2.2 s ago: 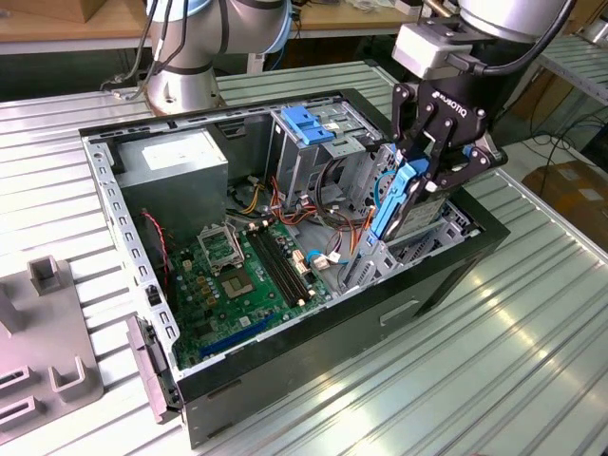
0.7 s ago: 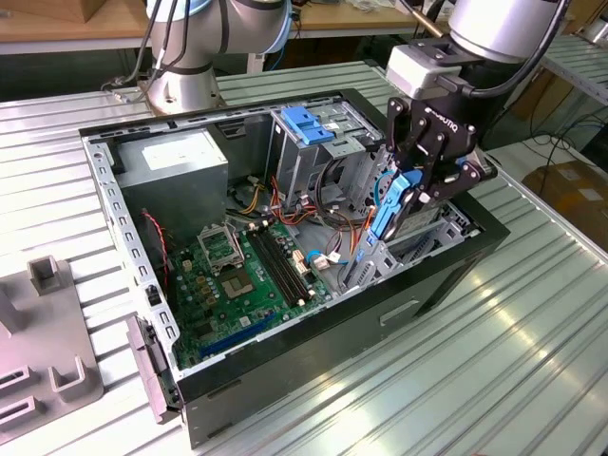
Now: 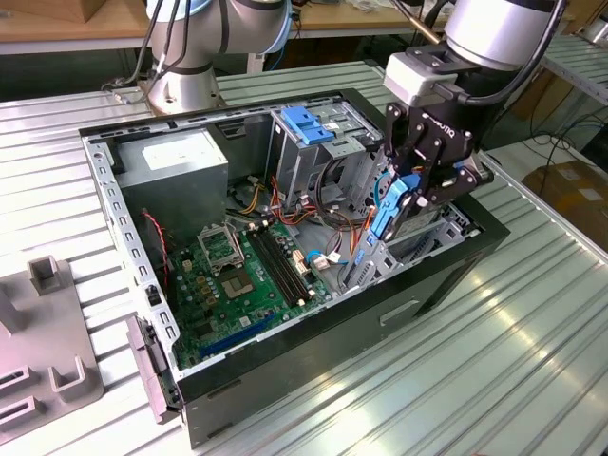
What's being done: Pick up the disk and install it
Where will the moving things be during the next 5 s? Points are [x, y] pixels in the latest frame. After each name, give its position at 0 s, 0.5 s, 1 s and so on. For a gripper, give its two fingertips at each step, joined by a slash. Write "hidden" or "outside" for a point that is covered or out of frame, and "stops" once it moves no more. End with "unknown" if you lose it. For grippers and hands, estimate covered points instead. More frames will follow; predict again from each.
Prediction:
hard disk in blue caddy: [410, 210] [409, 214] [405, 220] [399, 231] [393, 243] [390, 247] stops
gripper: [396, 196]/[411, 211] [394, 199]/[409, 215] [393, 201]/[408, 217] [393, 201]/[408, 217] [392, 199]/[410, 219] [394, 202]/[407, 217] [399, 205]/[405, 212] [403, 208]/[404, 208] stops

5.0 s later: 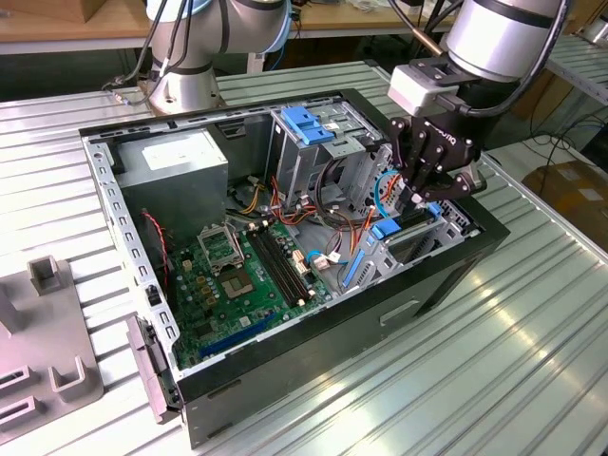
gripper: [406, 207]/[406, 207] [409, 206]/[409, 206] [413, 204]/[413, 204] [416, 203]/[416, 203] [419, 202]/[420, 202] [425, 200]/[425, 200] [431, 197]/[431, 197] [432, 195]/[433, 196] stops

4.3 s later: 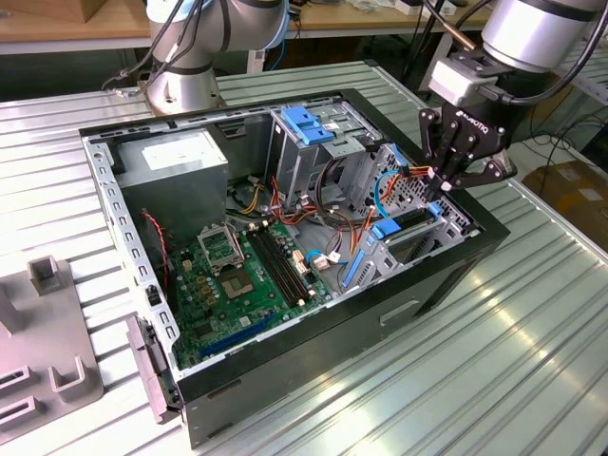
gripper: [433, 194]/[434, 195] [435, 194]/[435, 194] [436, 194]/[436, 194] [437, 194]/[437, 194] [438, 194]/[438, 195] [437, 193]/[441, 197] [437, 193]/[442, 197] [436, 191]/[446, 198] [437, 190]/[447, 197] [438, 190]/[449, 196] [439, 187]/[450, 193]

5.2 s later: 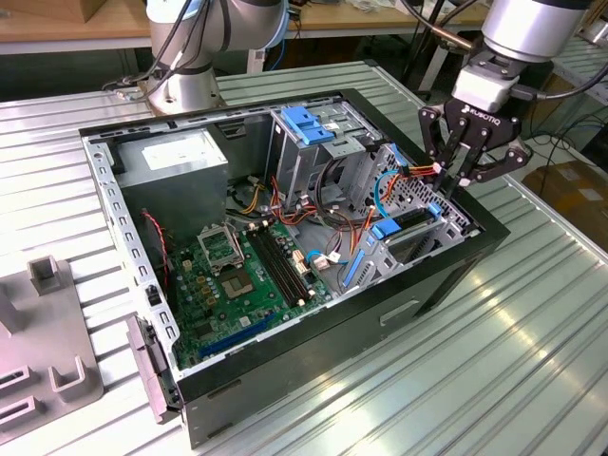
gripper: [440, 185]/[450, 190] [439, 180]/[450, 186] [439, 176]/[449, 182] [439, 174]/[450, 179] [439, 171]/[454, 179] [439, 171]/[455, 177] stops

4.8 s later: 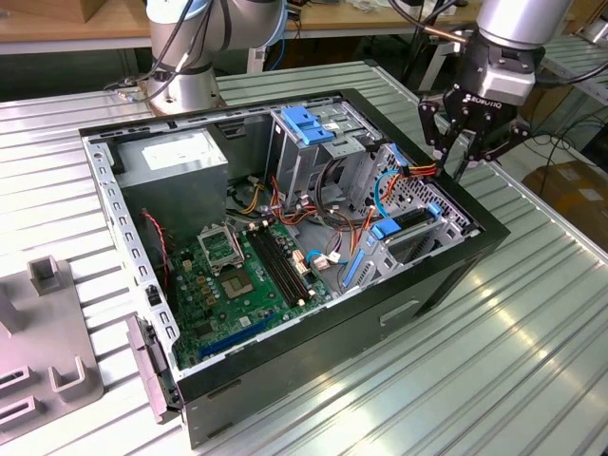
gripper: [439, 170]/[456, 174] [439, 170]/[456, 173] [439, 169]/[455, 172] [438, 169]/[454, 170] [436, 169]/[452, 169] [435, 166]/[450, 166] [434, 166]/[449, 165] stops

